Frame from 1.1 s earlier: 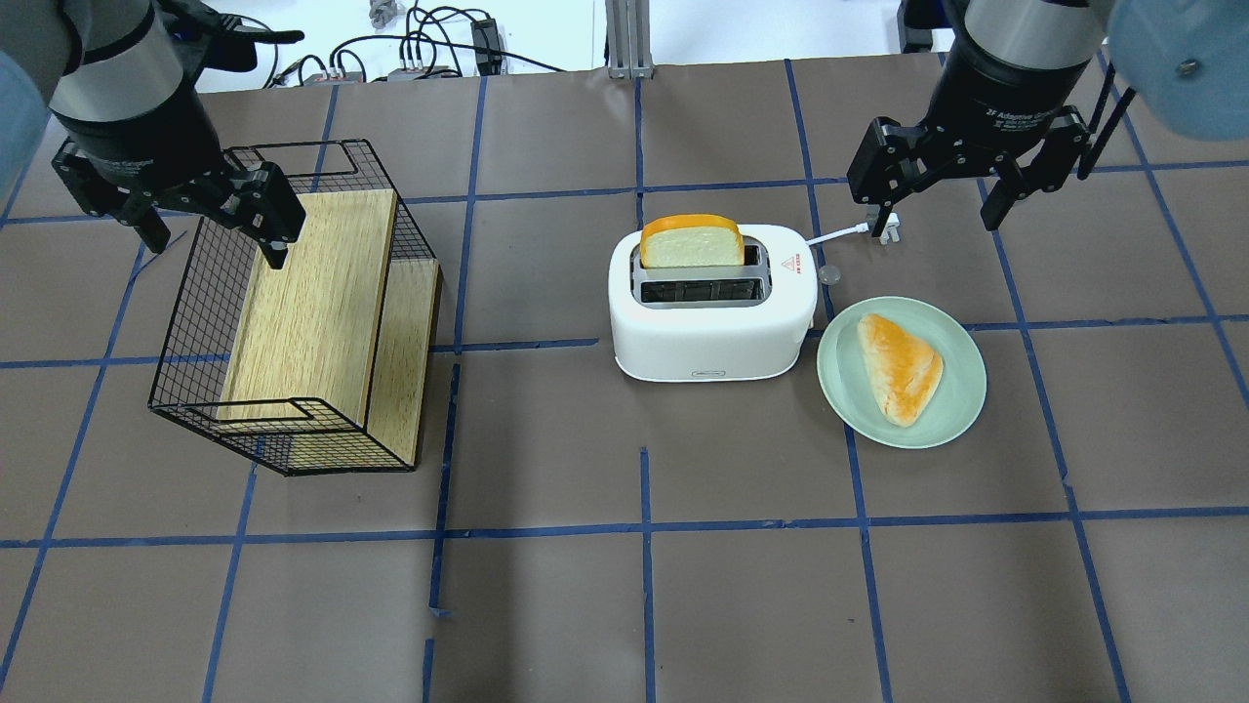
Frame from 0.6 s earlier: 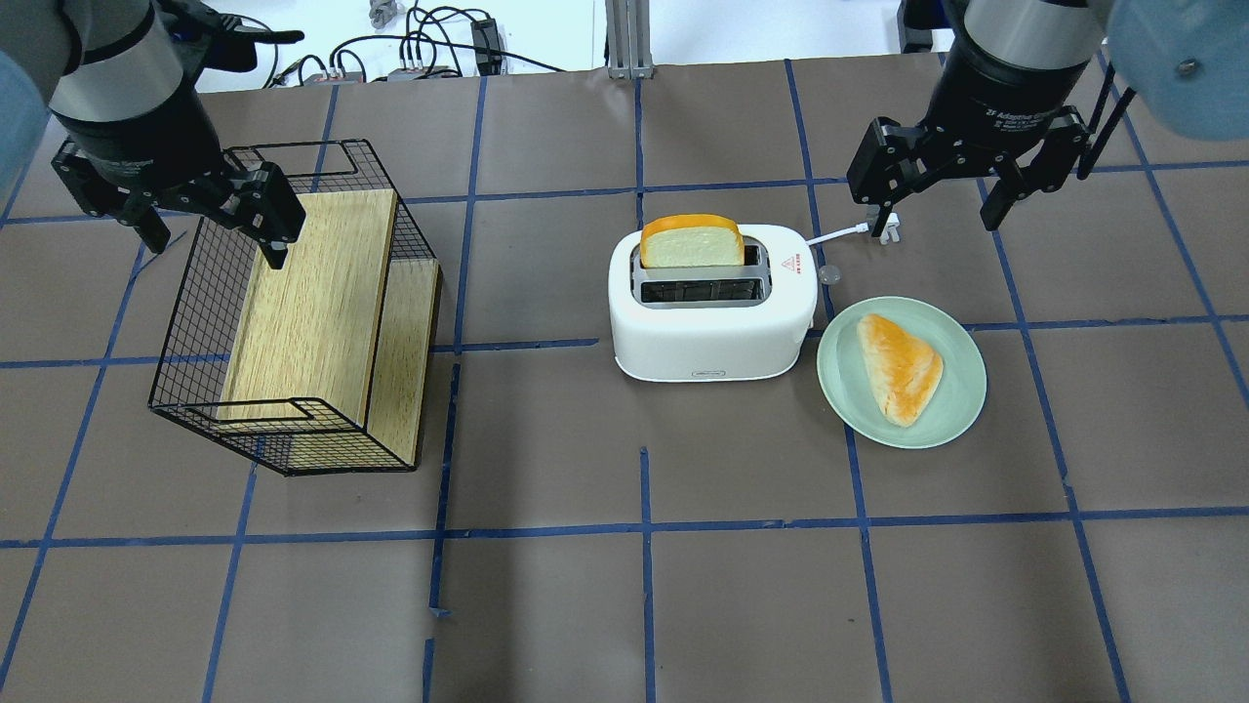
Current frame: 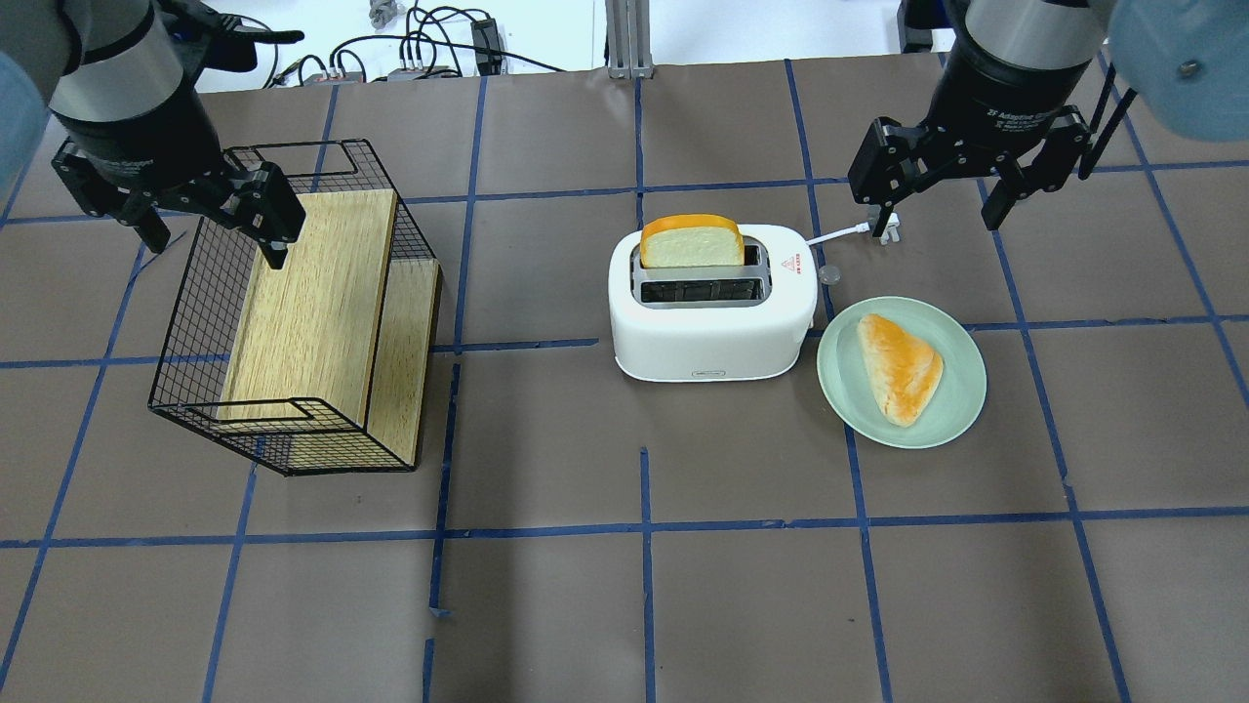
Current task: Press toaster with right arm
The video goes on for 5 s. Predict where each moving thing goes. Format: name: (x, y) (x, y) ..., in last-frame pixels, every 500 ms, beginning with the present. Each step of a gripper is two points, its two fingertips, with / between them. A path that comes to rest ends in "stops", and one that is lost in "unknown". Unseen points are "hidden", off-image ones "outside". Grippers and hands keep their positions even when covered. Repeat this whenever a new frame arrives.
right gripper: (874, 234)/(989, 227) (875, 239)/(959, 234) (876, 244)/(928, 242) (875, 249)/(901, 249) (869, 252)/(899, 253) (863, 255)/(896, 257) (853, 261)/(885, 263) (842, 270)/(869, 272) (835, 282)/(859, 284) (832, 292)/(854, 294) (831, 296)/(853, 298)

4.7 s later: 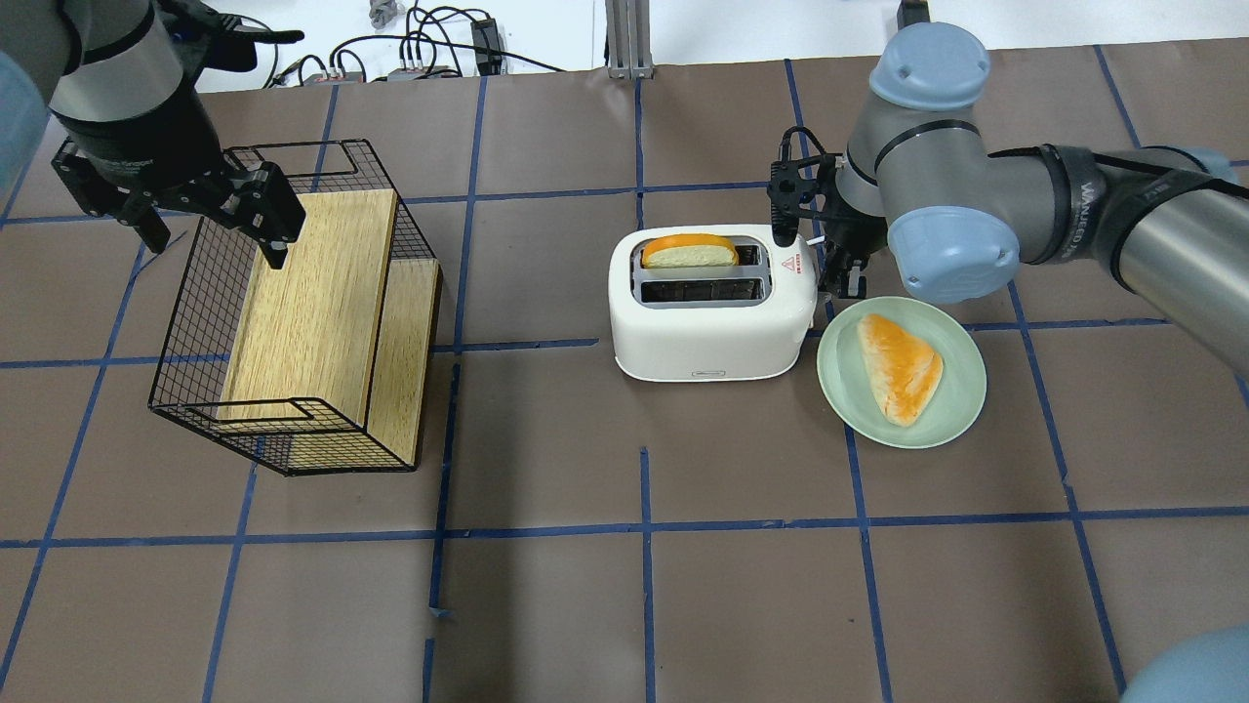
right gripper: (831, 295)/(853, 297) (831, 297)/(853, 299) (831, 297)/(853, 299) (842, 261)/(864, 262) (853, 226)/(876, 225) (870, 188)/(890, 188) (901, 173)/(913, 177) (895, 203)/(918, 202) (874, 225)/(945, 219) (861, 231)/(971, 223) (863, 232)/(972, 225)

